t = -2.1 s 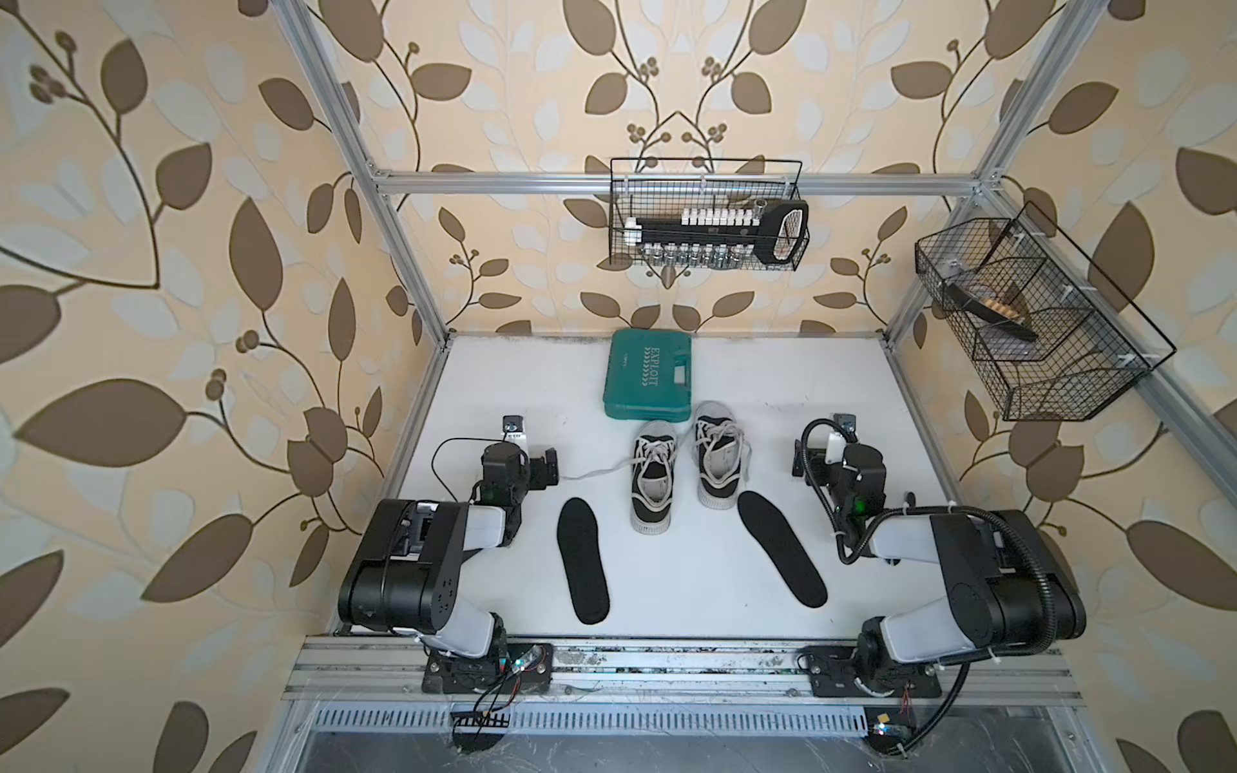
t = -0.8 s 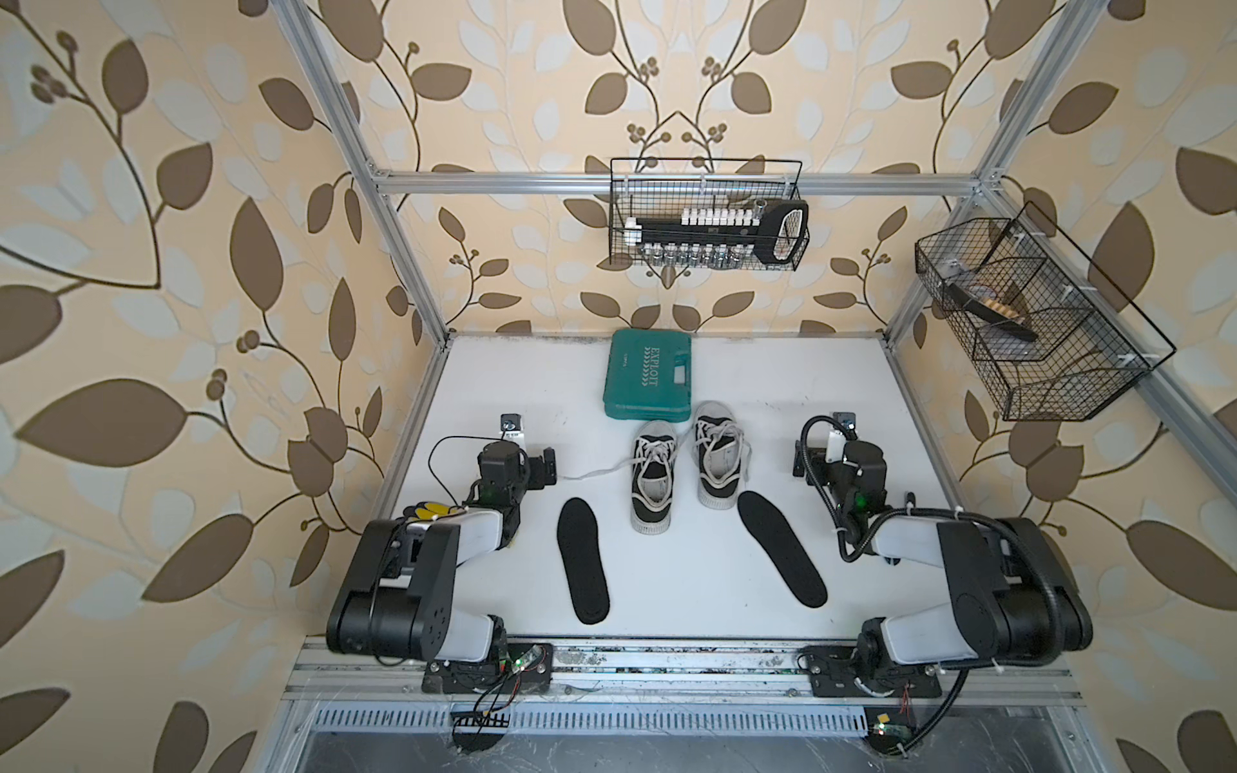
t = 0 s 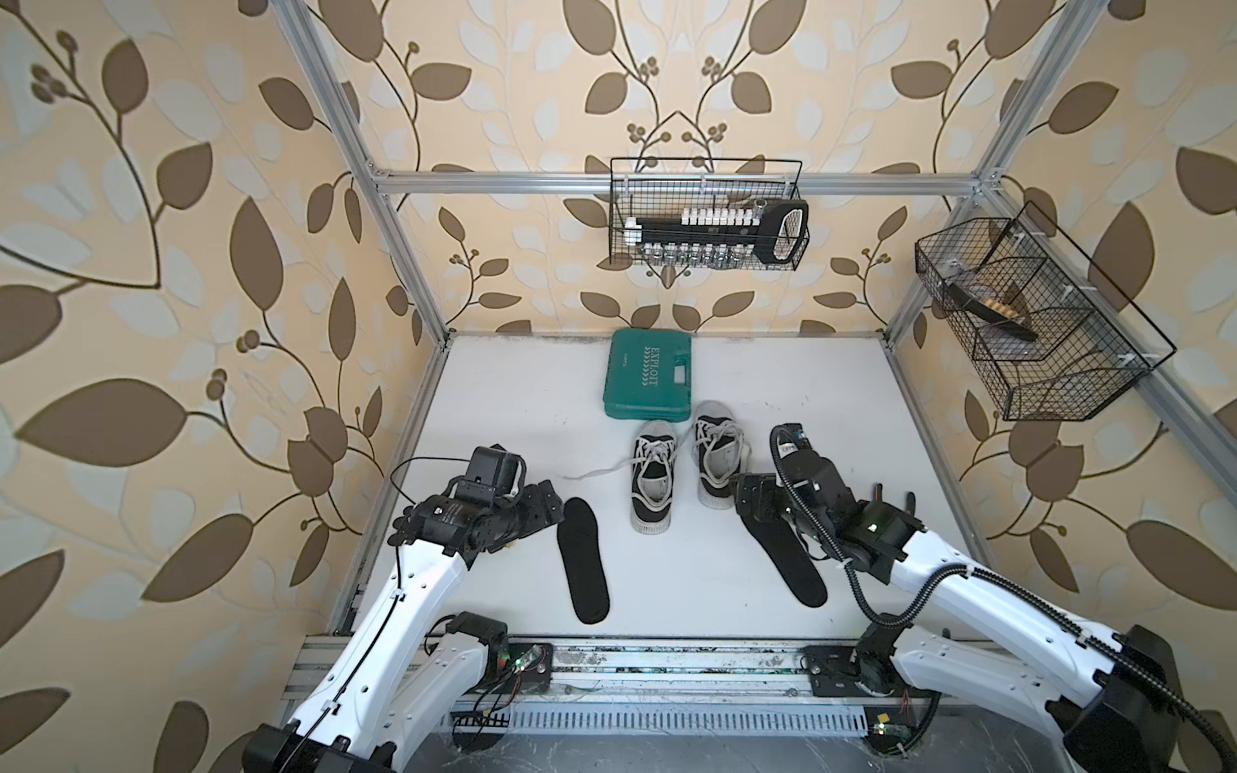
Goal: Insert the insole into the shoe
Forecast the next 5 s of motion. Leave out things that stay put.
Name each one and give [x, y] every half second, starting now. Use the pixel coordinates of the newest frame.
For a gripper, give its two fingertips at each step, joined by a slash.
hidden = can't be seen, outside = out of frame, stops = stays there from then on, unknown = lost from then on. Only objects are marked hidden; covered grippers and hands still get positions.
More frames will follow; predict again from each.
black insole: [584, 560] [584, 560] [585, 559] [589, 555] [602, 510] [631, 471] [641, 458] [654, 453] [655, 460] stops
robot's left gripper: [520, 522]/[562, 505] [542, 552]/[572, 535] [555, 559]/[571, 548] [568, 549]/[568, 549] [577, 504]/[577, 504] [609, 464]/[610, 464] [616, 459]/[618, 455] [615, 437]/[627, 418] [631, 419]/[632, 419] stops
robot's right gripper: [732, 480]/[780, 479] [711, 487]/[758, 483] [706, 485]/[753, 479] [705, 488]/[751, 480] [683, 486]/[726, 472] [635, 470]/[669, 458] [648, 451]/[649, 451] [665, 441]/[665, 440] [665, 452]/[668, 452] [650, 447]/[680, 430] [634, 448]/[664, 429]

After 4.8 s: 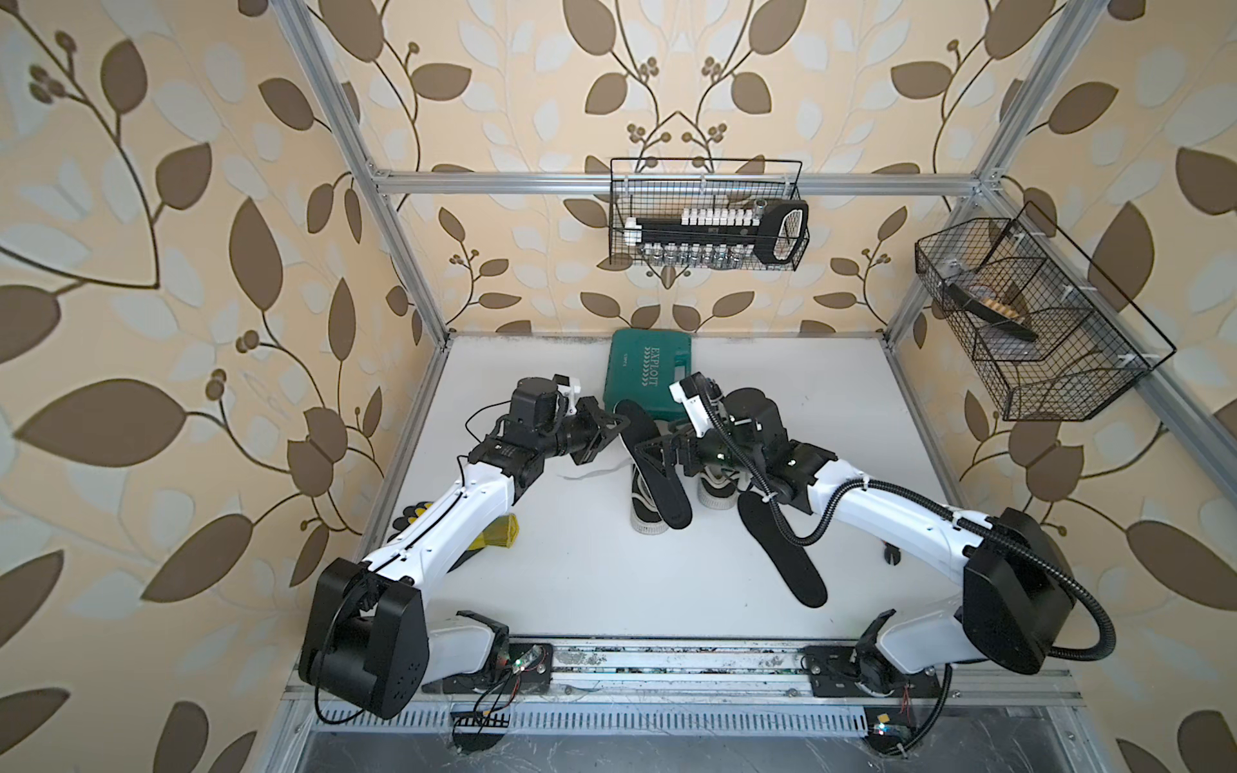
black insole: [653, 464] [653, 464] [649, 464] [651, 462] [652, 461] [664, 460] [714, 461] [767, 470] [775, 470] [784, 471] [789, 473]
robot's left gripper: [628, 422]/[628, 422] [628, 422]/[628, 422] [628, 421]/[628, 421] [627, 420]/[627, 420] [626, 422]/[626, 422] [620, 435]/[632, 415] [613, 406]/[643, 406] [656, 460]/[665, 483] [657, 474]/[661, 492] [656, 469]/[660, 490] [659, 466]/[659, 466]
robot's right gripper: [637, 447]/[668, 428] [622, 457]/[651, 435] [624, 454]/[656, 432] [619, 462]/[651, 439] [623, 458]/[648, 440] [636, 456]/[654, 444] [692, 455]/[711, 447] [743, 464]/[763, 460] [753, 462]/[773, 459] [761, 462]/[780, 460] [763, 465]/[779, 463]

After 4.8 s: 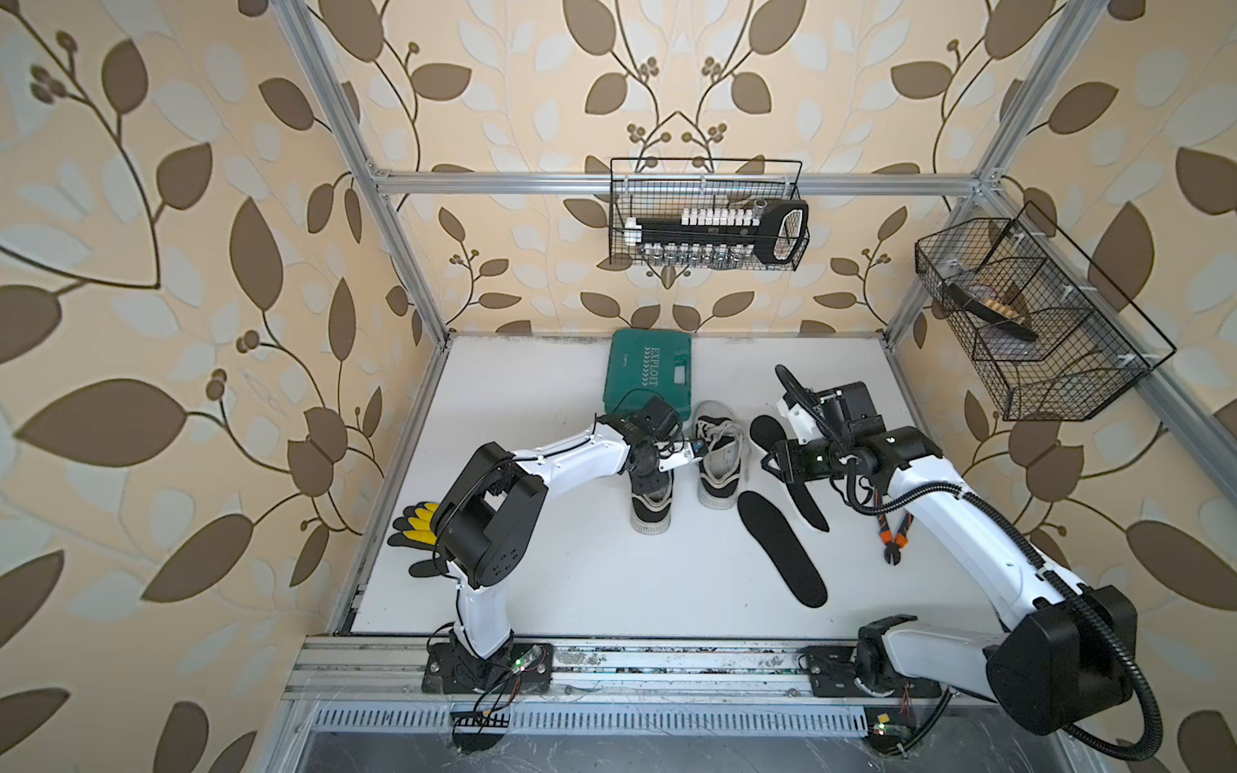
black insole: [789, 472] [790, 476] [791, 481] [756, 502] [739, 506] [727, 506] [719, 504] stops
grey and black sneaker: [653, 475] [656, 493] [659, 510] [664, 514] [668, 514] [670, 514] [669, 512] stops
robot's left gripper: [655, 471]/[657, 477] [661, 462]/[662, 462] [662, 490]/[662, 490] [663, 492]/[663, 492] [669, 488]/[669, 488] [670, 492]/[670, 492] [670, 493]/[670, 493] [669, 495]/[669, 495] [668, 496]/[668, 496] [659, 488]/[659, 488] [656, 491]/[657, 491]
robot's right gripper: [763, 464]/[781, 462] [765, 466]/[780, 464] [762, 482]/[775, 477] [731, 516]/[740, 507] [713, 524]/[719, 515] [703, 519]/[708, 512] [693, 521]/[697, 514] [688, 517]/[693, 512] [679, 513]/[682, 508] [686, 517]/[687, 514] [694, 523]/[696, 520]

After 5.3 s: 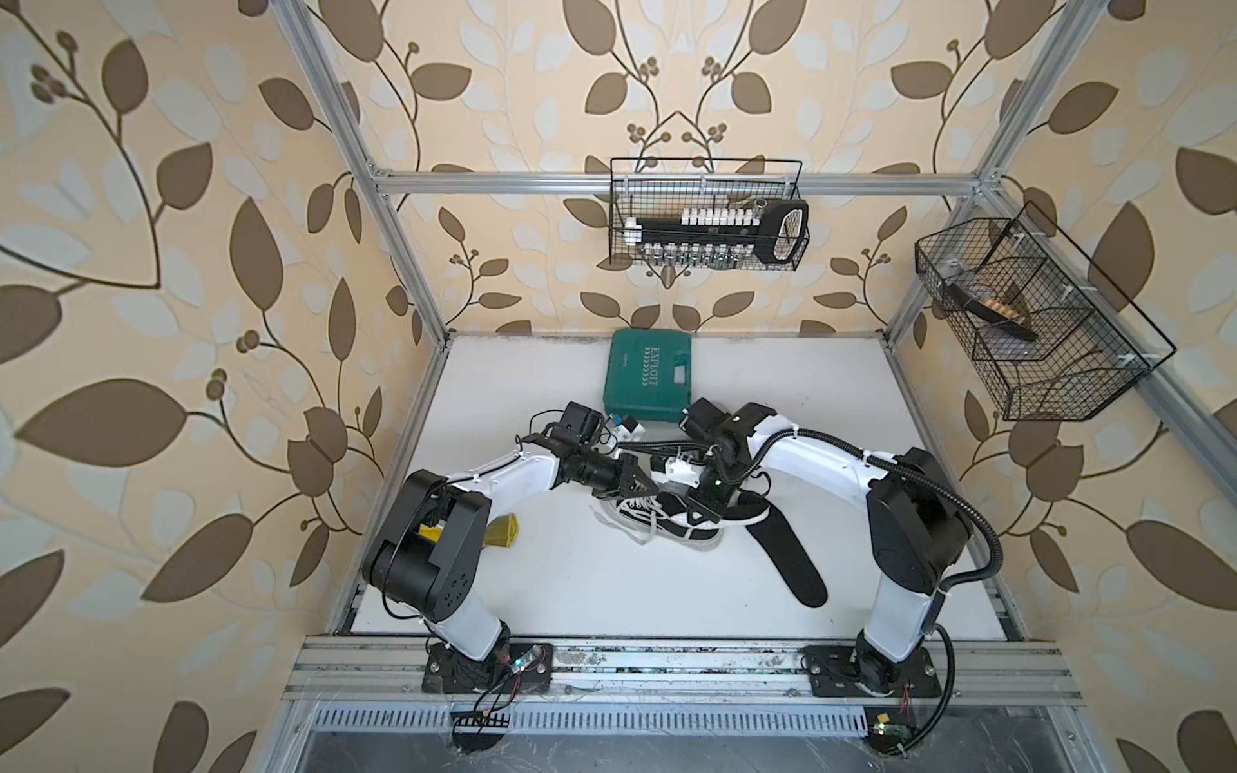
black insole: [709, 504] [706, 504] [703, 503] [701, 502] [697, 502] [692, 503] [685, 503] [678, 504] stops
robot's right gripper: [690, 523]/[692, 520] [676, 513]/[678, 508] [672, 518]/[683, 493] [686, 528]/[703, 492] [699, 521]/[708, 501] [698, 517]/[703, 507] [689, 510]/[692, 504] [677, 510]/[680, 505] [665, 513]/[672, 496] [674, 516]/[691, 480] [699, 524]/[710, 502]

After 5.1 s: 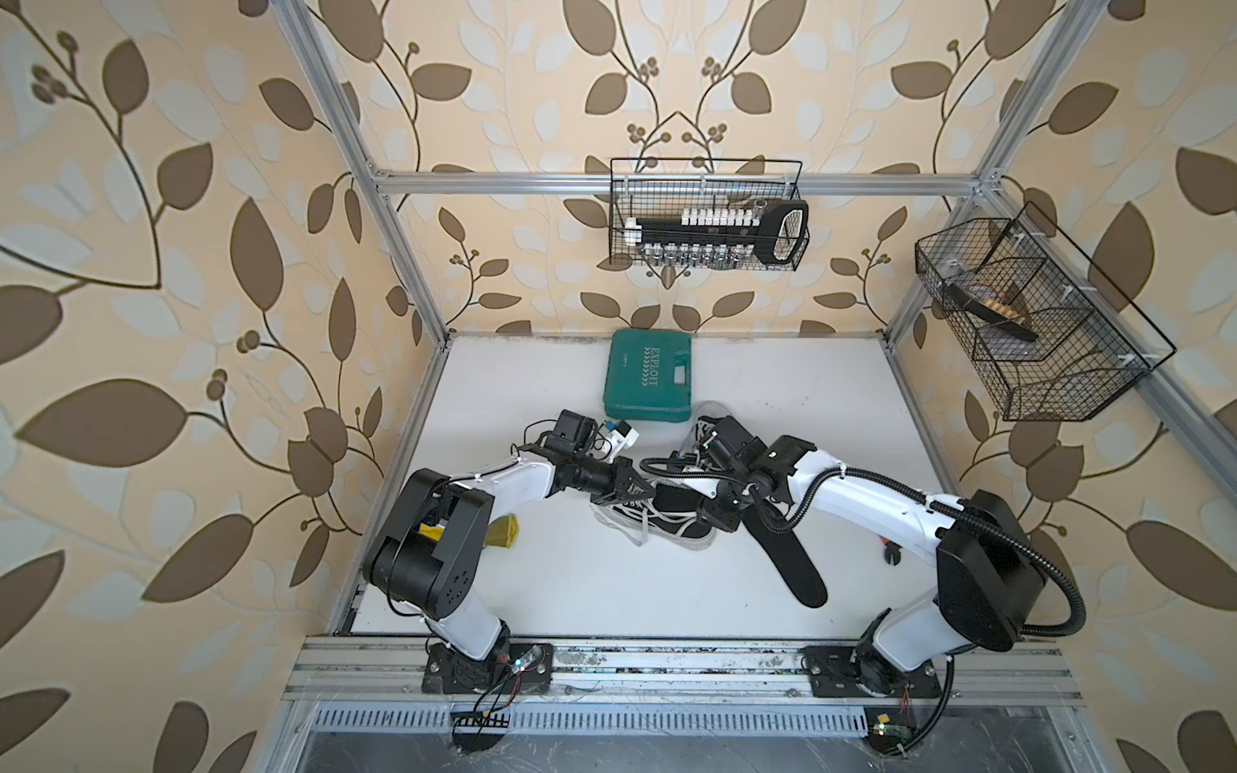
robot's right gripper: [700, 521]/[708, 502] [691, 516]/[694, 511] [680, 509]/[681, 506] [673, 506]/[675, 501] [673, 512]/[686, 482] [683, 518]/[695, 493] [676, 515]/[681, 505] [684, 508]/[706, 481] [688, 501]/[706, 495] [690, 501]/[693, 500] [680, 500]/[681, 500]

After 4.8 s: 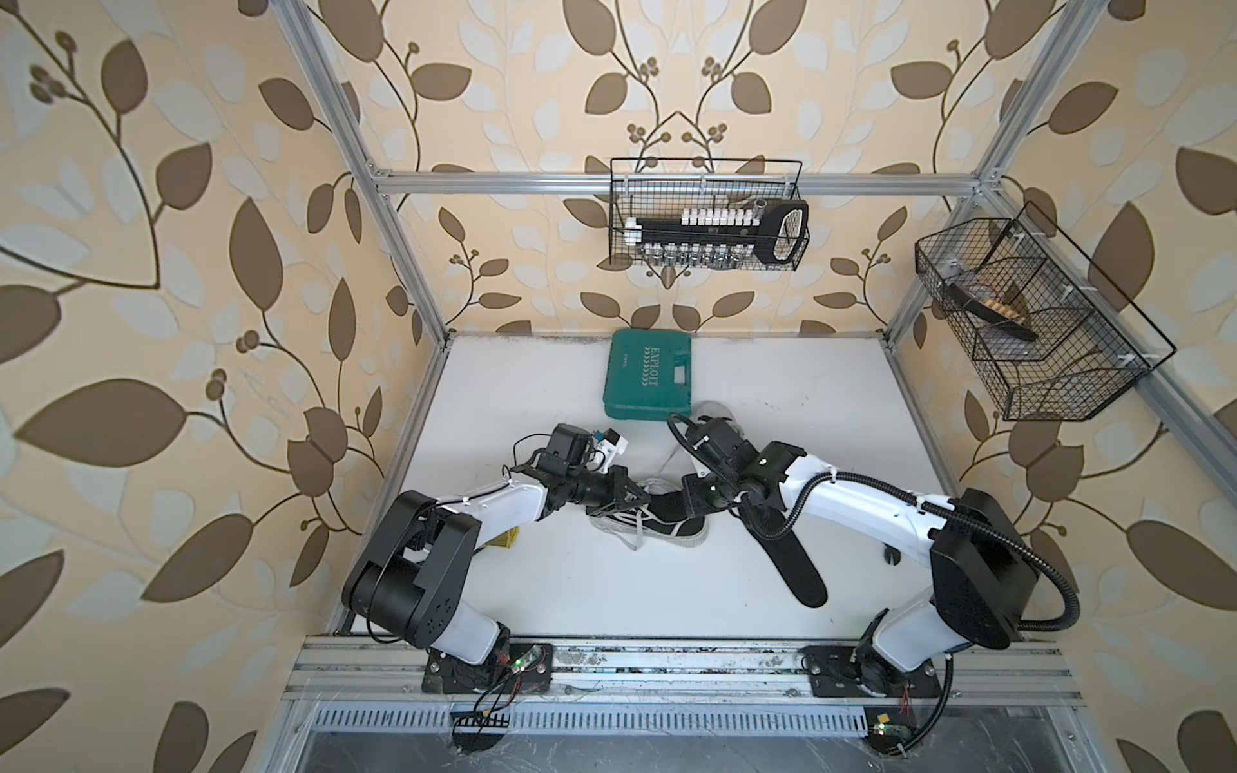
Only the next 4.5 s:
robot's right gripper: [686, 501]/[687, 501] [662, 500]/[663, 500] [678, 500]/[679, 500] [682, 503]/[683, 503] [673, 513]/[674, 513] [680, 503]/[686, 500] [675, 517]/[704, 506] [693, 514]/[714, 505] [697, 522]/[699, 522] [687, 517]/[698, 515]

